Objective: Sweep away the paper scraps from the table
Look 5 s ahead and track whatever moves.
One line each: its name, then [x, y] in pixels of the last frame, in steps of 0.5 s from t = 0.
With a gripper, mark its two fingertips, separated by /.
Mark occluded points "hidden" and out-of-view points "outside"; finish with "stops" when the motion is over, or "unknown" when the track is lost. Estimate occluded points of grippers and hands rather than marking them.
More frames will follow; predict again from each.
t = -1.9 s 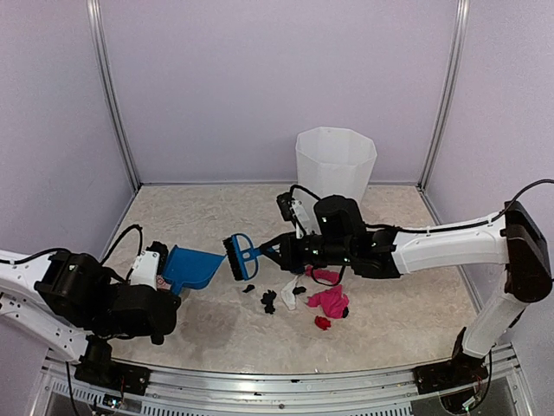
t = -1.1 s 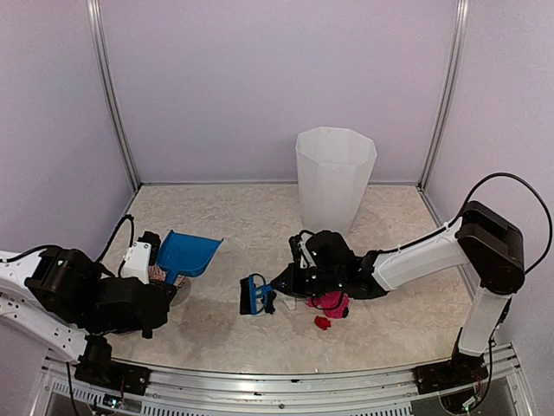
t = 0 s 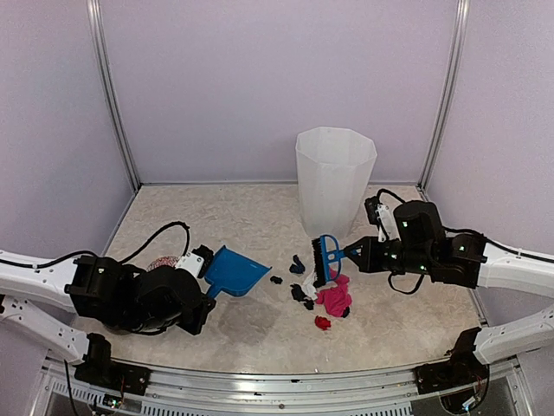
blue dustpan: [233, 274] [260, 318] [270, 346] [287, 346] [291, 341] [284, 336] [276, 332] [269, 322] [266, 312] [268, 309] [276, 305]
blue hand brush: [329, 258] [362, 251] [374, 265] [361, 281] [348, 279] [339, 264] [329, 249] [317, 249] [298, 273] [286, 295] [297, 276]
large pink scrap: [334, 300] [334, 300] [334, 300] [332, 301] [322, 305] [306, 310] [290, 316] [279, 315] [276, 313] [276, 320] [285, 313]
narrow pink scrap: [332, 274] [332, 274] [332, 274] [328, 274] [321, 279] [313, 287] [304, 295] [299, 299] [299, 305] [298, 322] [304, 316]
white scrap: [311, 285] [311, 285] [311, 285] [311, 285] [309, 285] [306, 286] [304, 286] [302, 286] [294, 291] [279, 305] [287, 301]
red scrap: [322, 322] [322, 322] [322, 322] [322, 322] [314, 325] [300, 328] [285, 332] [273, 329] hidden hidden hidden
dark blue scrap: [297, 265] [297, 265] [297, 265] [297, 265] [297, 265] [297, 265] [297, 265] [297, 265] [282, 280] hidden [275, 294]
large black scrap: [301, 296] [301, 296] [301, 296] [301, 296] [295, 297] [284, 299] [272, 302] [267, 298] [269, 294] hidden hidden
small black scrap: [319, 283] [319, 283] [319, 283] [319, 283] [313, 284] [302, 285] [291, 286] [284, 287] [299, 294] [306, 310] [309, 308]
small black scrap: [345, 312] [345, 312] [345, 312] [344, 313] [344, 316] [344, 322] [345, 328] stops
robot's left gripper: [207, 301]/[213, 304] [227, 338]/[232, 342] [236, 365]/[240, 370] [255, 365]/[258, 369] [271, 352]/[275, 355] [271, 348]/[275, 351] [250, 348]/[255, 350] [241, 341]/[246, 343] [240, 333]/[245, 335] [245, 330]/[249, 333] [252, 325]/[256, 328]
robot's right gripper: [347, 250]/[348, 250] [372, 244]/[373, 244] [380, 259]/[381, 258] [358, 272]/[359, 272] [333, 291]/[334, 290] [325, 290]/[326, 289] [337, 249]/[337, 249] [315, 248]/[315, 247] [302, 268]/[302, 267] [288, 288]/[288, 287] [300, 269]/[300, 268]

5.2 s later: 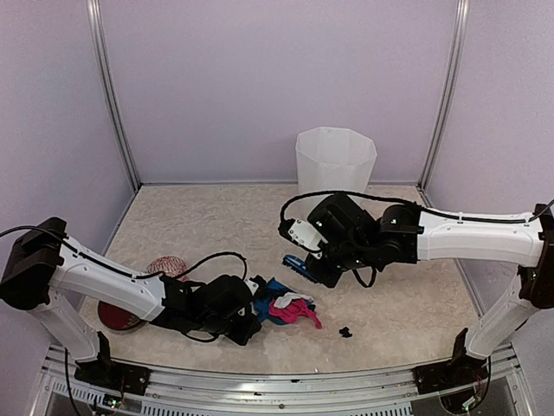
blue dustpan: [280, 304] [279, 300] [286, 273] [295, 225] [323, 174] [350, 142] [357, 142] [364, 124] [364, 118] [357, 112] [303, 116]
blue hand brush: [302, 268] [326, 255] [357, 246] [368, 253] [367, 261] [364, 266] [365, 270] [365, 273] [364, 273] [361, 263] [337, 243]
large pink scrap: [288, 310] [290, 306] [298, 280] [308, 230] [333, 174] [353, 136] [345, 136] [336, 147] [341, 205] [338, 255] [338, 255]
narrow pink scrap: [307, 314] [309, 310] [319, 284] [333, 233] [358, 178] [376, 139] [358, 133] [311, 153] [272, 217] stops
white scrap: [291, 299] [295, 295] [303, 267] [312, 217] [337, 163] [361, 127] [368, 127] hidden hidden hidden hidden
dark blue scrap: [275, 294] [279, 289] [287, 261] [294, 211] hidden hidden hidden hidden hidden hidden hidden
robot's left gripper: [254, 325]/[258, 328] [256, 321]/[260, 324] [261, 298]/[266, 301] [266, 257]/[271, 259] [302, 195]/[307, 197] [323, 159]/[327, 159] [334, 167]/[336, 164] [338, 147]/[336, 142] [341, 145]/[339, 140] [337, 150]/[336, 145] [284, 132]/[283, 128]
robot's right gripper: [309, 262]/[309, 262] [334, 250]/[334, 249] [367, 238]/[368, 238] [379, 246]/[380, 246] [375, 257]/[375, 256] [375, 264]/[376, 264] [378, 265]/[378, 265] [378, 270]/[379, 270] [377, 269]/[378, 269] [378, 264]/[379, 264] [360, 245]/[361, 245]

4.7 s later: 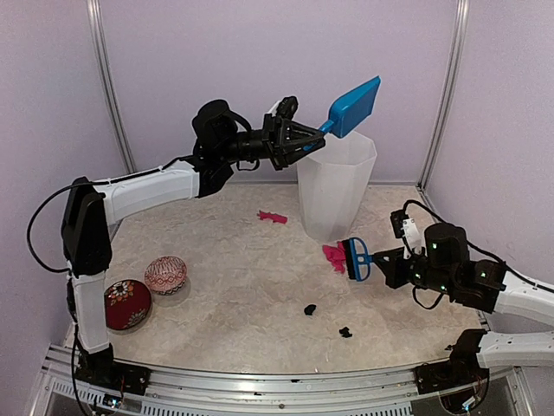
blue dustpan: [351, 109] [278, 119] [204, 129] [165, 147] [154, 162] [150, 163] [151, 164] [155, 167] [172, 182] [197, 205] [223, 235]
blue hand brush: [358, 258] [325, 235] [292, 212] [275, 202] [269, 201] [268, 208] [267, 228] [279, 261] [304, 267] [338, 255] [353, 252]
narrow pink scrap: [273, 217] [273, 217] [273, 217] [273, 217] [273, 217] [274, 218] hidden [297, 280] [300, 281] [305, 284] [309, 285]
robot's left gripper: [323, 142]/[322, 138] [265, 134]/[266, 131] [178, 151]/[182, 150] [142, 190]/[146, 190] [140, 198]/[145, 198] [136, 198]/[141, 197] [137, 198]/[141, 198] [141, 200]/[145, 200] [144, 203]/[149, 203] [168, 218]/[173, 219] [199, 264]/[204, 266]
robot's right gripper: [375, 257]/[376, 256] [350, 237]/[350, 237] [305, 218]/[305, 217] [273, 190]/[274, 189] [258, 183]/[258, 182] [258, 200]/[258, 200] [264, 220]/[264, 219] [279, 258]/[279, 257] [312, 260]/[313, 259] [367, 236]/[368, 235] [357, 254]/[358, 253]

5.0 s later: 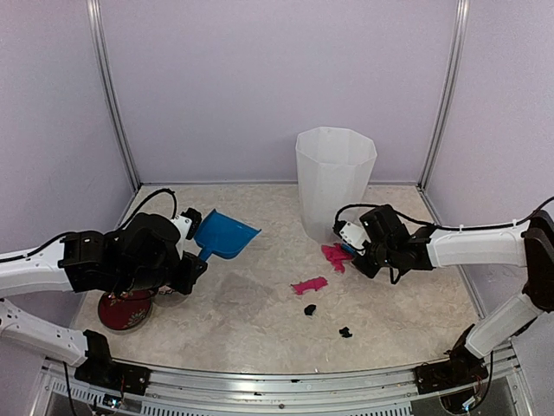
blue dustpan: [223, 236] [225, 236] [227, 233] [230, 231] [227, 232] [224, 234] [225, 235] [226, 231] [225, 232] [229, 247] [240, 277]
blue hand brush: [353, 252] [336, 255] [363, 275] [374, 322] [344, 316] [330, 288] [319, 282] [310, 299] [305, 291] [314, 263] [330, 238]
large pink scrap: [336, 255] [314, 264] [307, 267] [307, 267] [307, 267] [307, 262] [306, 260] stops
narrow pink scrap: [309, 285] [305, 291] [304, 293] [304, 293] [304, 293] [297, 287] [295, 285] [295, 285] [294, 281] stops
small black scrap: [310, 309] [310, 309] [310, 309] [310, 309] [310, 309] [306, 301] [305, 298] [305, 298] [305, 290] [305, 285] [305, 285]
small black scrap: [345, 332] [345, 332] [345, 332] [345, 332] [327, 327] [309, 320] [303, 318] [303, 317] [309, 303] [314, 294] [315, 294]
robot's left gripper: [199, 264]/[204, 266] [202, 266]/[207, 268] [203, 263]/[209, 265] [206, 262]/[211, 264] [202, 263]/[207, 265] [201, 266]/[206, 268] [203, 268]/[207, 270] [203, 261]/[208, 263] [201, 260]/[206, 261] [206, 274]/[211, 276] [217, 299]/[222, 301]
robot's right gripper: [357, 254]/[358, 253] [336, 259]/[336, 258] [371, 261]/[371, 261] [387, 308]/[387, 307] [353, 300]/[354, 300] [331, 277]/[332, 277] [340, 256]/[341, 256] [317, 294]/[317, 293] [313, 275]/[313, 274] [317, 260]/[317, 259] [341, 222]/[342, 221]

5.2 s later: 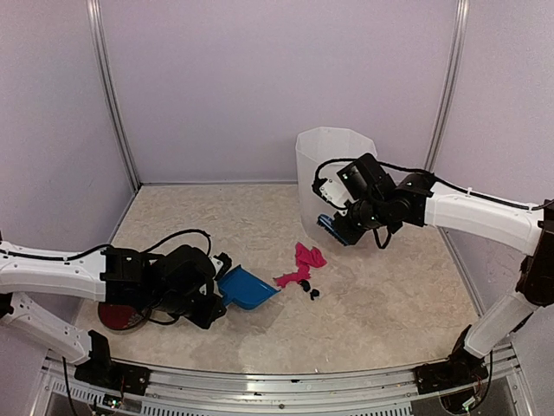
blue dustpan: [245, 289] [246, 306] [256, 309] [273, 302] [285, 298] [287, 297] [291, 297] [293, 297] [288, 296] [285, 287] [290, 259]
blue hand brush: [335, 230] [330, 237] [323, 248] [315, 261] [306, 279] [300, 285] [303, 282] [309, 276] [319, 266] [334, 260] [348, 257]
large pink scrap: [308, 257] [308, 257] [308, 257] [300, 266] [289, 282] [284, 292] [286, 291] [290, 286] [284, 282] [279, 270] [284, 239]
narrow pink scrap: [292, 277] [292, 277] [292, 277] [290, 278] [280, 293] [278, 299] [280, 300] [282, 302] [278, 299] [275, 288] [279, 260]
small black scrap: [305, 285] [305, 285] [305, 285] [305, 288] [303, 295] [298, 301] [298, 301] [301, 301] [297, 298] [295, 288] [302, 260]
small black scrap: [315, 294] [315, 294] [315, 294] [315, 294] [314, 295] [309, 298] [310, 298] [311, 297] [310, 294] [308, 282] [315, 251]
robot's left gripper: [219, 309]/[223, 311] [218, 325]/[223, 327] [230, 325]/[235, 328] [247, 319]/[251, 322] [256, 318]/[260, 320] [259, 318]/[263, 321] [265, 318]/[269, 321] [264, 320]/[268, 322] [261, 320]/[265, 322] [257, 310]/[262, 312] [261, 283]/[266, 286]
robot's right gripper: [338, 223]/[339, 222] [332, 234]/[333, 233] [325, 245]/[325, 244] [316, 262]/[316, 261] [304, 277]/[304, 276] [297, 281]/[298, 281] [301, 277]/[302, 276] [313, 269]/[314, 269] [327, 257]/[327, 257] [342, 257]/[342, 256] [357, 253]/[357, 252]

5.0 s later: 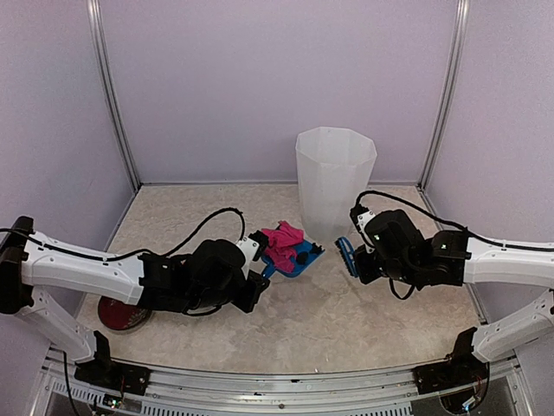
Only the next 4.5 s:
blue dustpan: [291, 257] [305, 208] [323, 161] [351, 155] [354, 143] [352, 128] [343, 114] [339, 119] [339, 119] [325, 95]
blue hand brush: [349, 257] [353, 261] [355, 268] [353, 272] [353, 273] [353, 274] [353, 275] [353, 275] [354, 269] [354, 267]
large pink scrap: [284, 237] [299, 191] [321, 146] [352, 141] [349, 138] [343, 136] [336, 136] hidden hidden hidden
narrow pink scrap: [280, 257] [295, 211] [314, 162] [345, 153] [342, 145] [337, 140] [332, 140] hidden hidden hidden
small black scrap: [302, 257] [316, 215] [336, 170] [363, 160] hidden hidden hidden hidden hidden hidden
small black scrap: [316, 249] [329, 206] [349, 162] [373, 155] hidden hidden hidden hidden hidden hidden
robot's left gripper: [262, 281]/[267, 283] [269, 229]/[275, 231] [292, 182]/[296, 185] [320, 172]/[324, 174] [323, 156]/[325, 155] [328, 162]/[328, 159] [324, 141]/[322, 136] [325, 143]/[323, 138] [321, 146]/[320, 141] [296, 126]/[296, 122]
robot's right gripper: [357, 253]/[358, 253] [363, 258]/[364, 258] [364, 264]/[365, 264] [364, 269]/[365, 269] [364, 270]/[365, 270] [364, 270]/[365, 270] [365, 271]/[366, 271] [366, 272]/[366, 272] [369, 266]/[369, 266] [369, 263]/[370, 263]

